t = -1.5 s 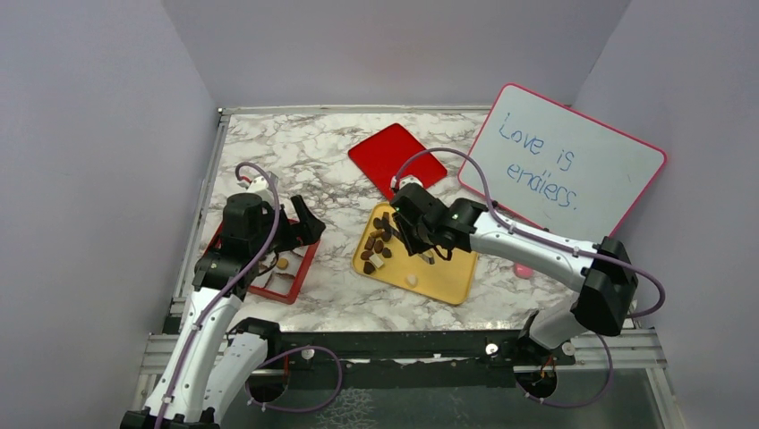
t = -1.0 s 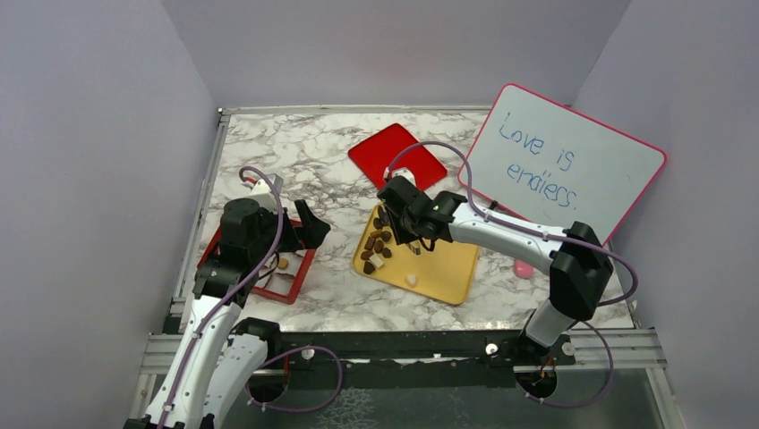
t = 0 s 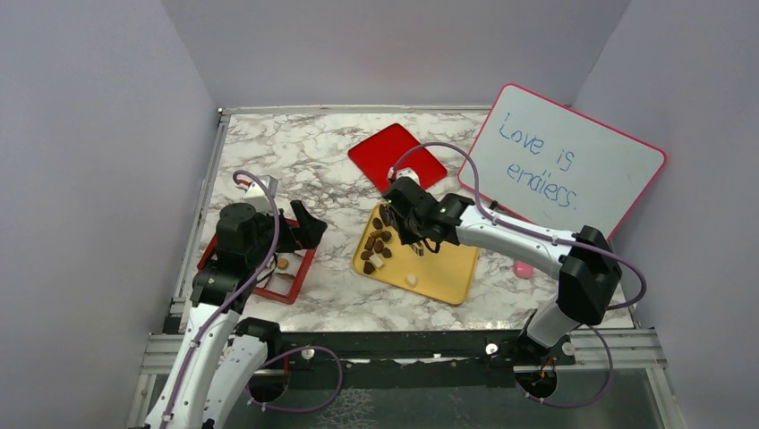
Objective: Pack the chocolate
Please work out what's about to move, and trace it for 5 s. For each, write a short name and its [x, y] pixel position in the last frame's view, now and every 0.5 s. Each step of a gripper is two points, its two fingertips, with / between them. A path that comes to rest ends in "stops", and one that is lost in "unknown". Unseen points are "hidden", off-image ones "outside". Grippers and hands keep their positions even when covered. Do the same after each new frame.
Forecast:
black-tipped metal tongs: [402, 230] [372, 229] [342, 228] [312, 246] [289, 267] [283, 273] [278, 271] [277, 265] [300, 245] [336, 226] [375, 225]
brown chocolate piece: [385, 217] hidden hidden hidden hidden hidden [254, 281] stops
robot's left gripper: [294, 224]/[325, 223] [261, 213]/[297, 204] [237, 198]/[274, 183] [238, 197]/[274, 181] [237, 195]/[274, 180] [236, 193]/[272, 178] [234, 193]/[272, 178] [233, 194]/[270, 179] [234, 197]/[271, 183] [241, 205]/[279, 193] [249, 213]/[286, 203]
robot's right gripper: [402, 234]/[408, 232] [381, 230]/[386, 227] [349, 235]/[353, 232] [320, 248]/[323, 245] [291, 275]/[294, 271] [289, 283]/[293, 279] [285, 281]/[291, 274] [285, 272]/[292, 264] [304, 256]/[311, 248] [341, 223]/[348, 217] [388, 236]/[397, 230]

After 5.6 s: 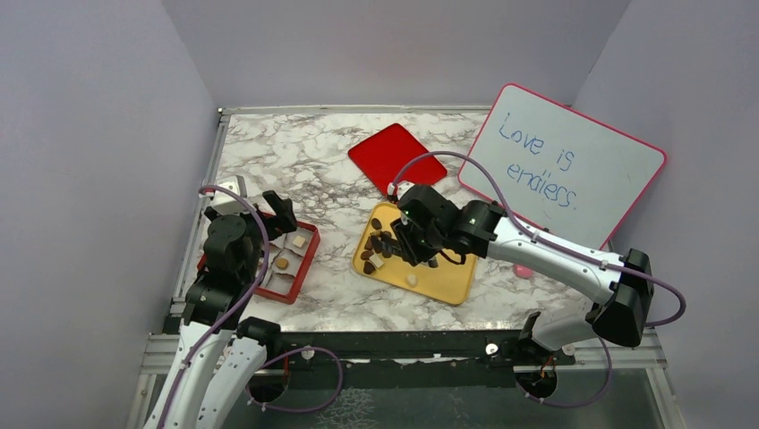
black-tipped metal tongs: [404, 251] [400, 261] [399, 262] [400, 261] [396, 259] [371, 250] [340, 247] [326, 262] [311, 276] [311, 276] [324, 266]
white square chocolate: [377, 261] [377, 261] [377, 261] hidden hidden hidden hidden hidden [279, 282] stops
robot's left gripper: [252, 209]/[289, 199] [267, 208]/[303, 201] [266, 208]/[302, 201] [266, 208]/[302, 202] [260, 206]/[296, 198] [255, 208]/[292, 200] [245, 197]/[282, 187] [243, 201]/[278, 188] [239, 203]/[276, 190] stops
robot's right gripper: [404, 256]/[413, 250] [402, 267]/[410, 260] [401, 269]/[409, 262] [404, 266]/[409, 261] [403, 263]/[408, 260] [378, 251]/[382, 247] [339, 255]/[342, 251] [315, 277]/[319, 273] [316, 283]/[320, 277] [316, 284]/[321, 277] [327, 276]/[332, 269]

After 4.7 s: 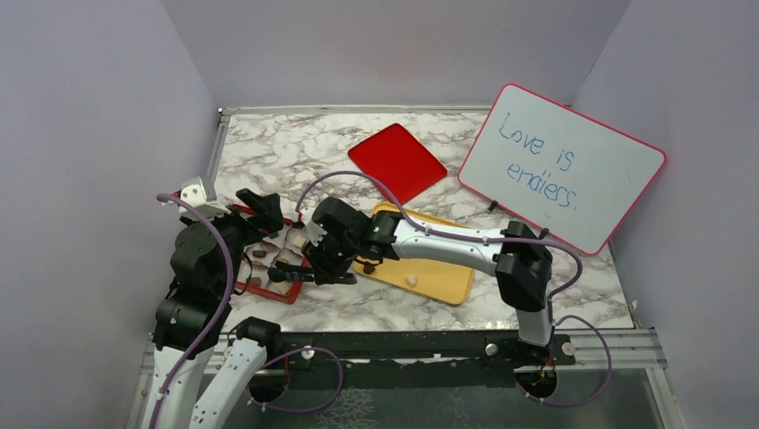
black-tipped metal tongs: [312, 276] [332, 260] [372, 254] [369, 225] [338, 194] [335, 192] stops
robot's left gripper: [239, 207]/[276, 194] [240, 207]/[278, 196] [261, 215]/[298, 207] [264, 214]/[301, 208] [256, 221]/[292, 214] stops
robot's right gripper: [317, 283]/[322, 275] [336, 268]/[342, 261] [374, 259]/[381, 253] [369, 230]/[377, 226] [331, 195]/[340, 191] [331, 195]/[340, 191] [331, 203]/[343, 197] [319, 199]/[342, 187] [349, 186]/[369, 174] [377, 181]/[384, 176] [376, 188]/[381, 184]

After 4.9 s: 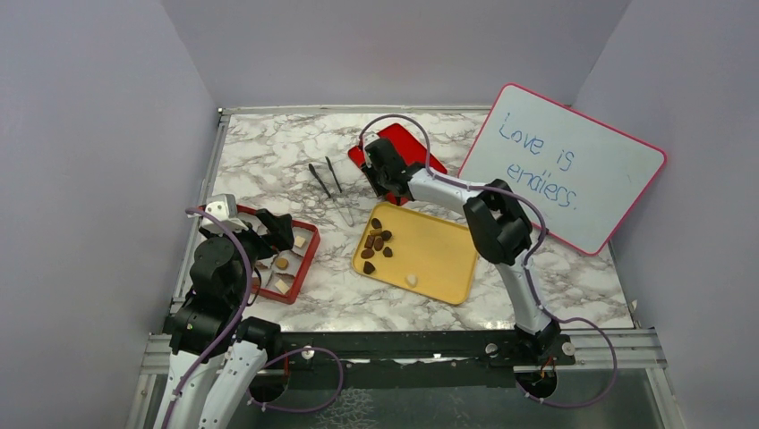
red square lid: [397, 162] [397, 162] [398, 162] [398, 161] [396, 160] [390, 164] [385, 173] [379, 182] [379, 188] stops
robot's left gripper: [252, 222]/[288, 214] [252, 222]/[288, 214] [252, 222]/[288, 214] [257, 222]/[293, 214] [270, 215]/[304, 208] [305, 181]/[330, 200] [341, 164]/[351, 192] [358, 170]/[360, 197] [366, 182]/[366, 190] [359, 186]/[359, 190] [353, 189]/[353, 193]
robot's right gripper: [376, 186]/[382, 183] [376, 188]/[380, 186] [378, 184]/[378, 184] [382, 175]/[382, 175] [384, 169]/[384, 169] [386, 178]/[386, 178] [385, 193]/[385, 193] [381, 191]/[381, 191] [379, 194]/[379, 194] [388, 175]/[402, 151] [404, 215]/[409, 179]

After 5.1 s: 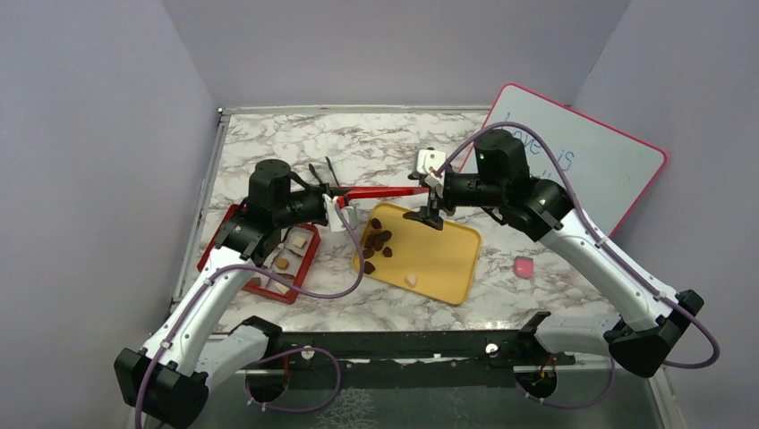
red square lid: [382, 192] [378, 200] [377, 198] [363, 194] [340, 183] [313, 219] [286, 241] [267, 255] stops
robot's left gripper: [352, 191]/[353, 195] [352, 198]/[352, 202] [347, 185]/[350, 207] [302, 139]/[337, 170] [281, 121]/[323, 122] [278, 147]/[311, 128] [257, 167]/[287, 140] [220, 181]/[245, 150] [220, 197]/[242, 166] [222, 218]/[241, 186] [220, 236]/[238, 205]
robot's right gripper: [403, 215]/[407, 180] [392, 206]/[392, 194] [392, 199]/[392, 195] [388, 185]/[391, 181] [379, 171]/[382, 170] [346, 193]/[348, 193] [312, 211]/[313, 212] [289, 219]/[290, 220] [288, 220]/[289, 221] [292, 221]/[293, 223] [298, 225]/[299, 226]

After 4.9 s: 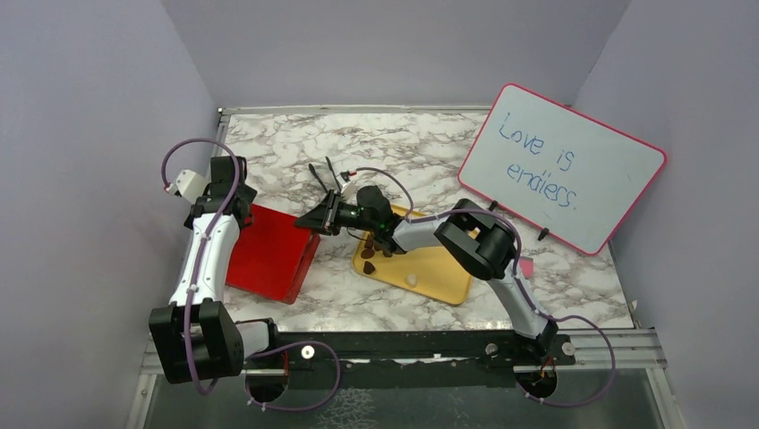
robot's left gripper: [221, 231]/[239, 200] [220, 239]/[237, 208] [224, 249]/[242, 220] [225, 247]/[244, 218] [223, 244]/[242, 216] [230, 237]/[246, 209] [231, 216]/[240, 198] [237, 215]/[245, 198] [234, 188]/[234, 188] [233, 196]/[233, 196] [231, 194]/[231, 194]
robot's right gripper: [296, 223]/[297, 224] [300, 225]/[301, 226] [302, 224]/[303, 225] [303, 219]/[305, 220] [314, 196]/[327, 198] [313, 202]/[313, 202] [301, 211]/[301, 211] [316, 222]/[316, 222] [314, 223]/[314, 223] [310, 226]/[310, 226] [307, 224]/[307, 224]

